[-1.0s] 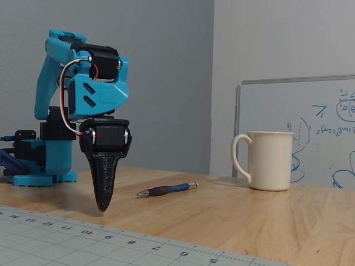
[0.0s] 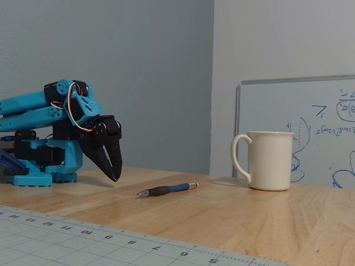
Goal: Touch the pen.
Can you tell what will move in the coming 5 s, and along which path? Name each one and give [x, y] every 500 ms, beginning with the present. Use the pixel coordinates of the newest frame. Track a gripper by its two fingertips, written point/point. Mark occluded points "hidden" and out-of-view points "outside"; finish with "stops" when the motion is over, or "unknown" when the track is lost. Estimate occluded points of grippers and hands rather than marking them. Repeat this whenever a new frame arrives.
gripper: [117, 180]/[117, 180] [117, 180]/[117, 180] [117, 180]/[117, 180] [136, 141]/[136, 141] [163, 157]/[163, 157] [160, 172]/[160, 172] [155, 181]/[155, 181] [162, 177]/[162, 177] [161, 185]/[161, 185] stops

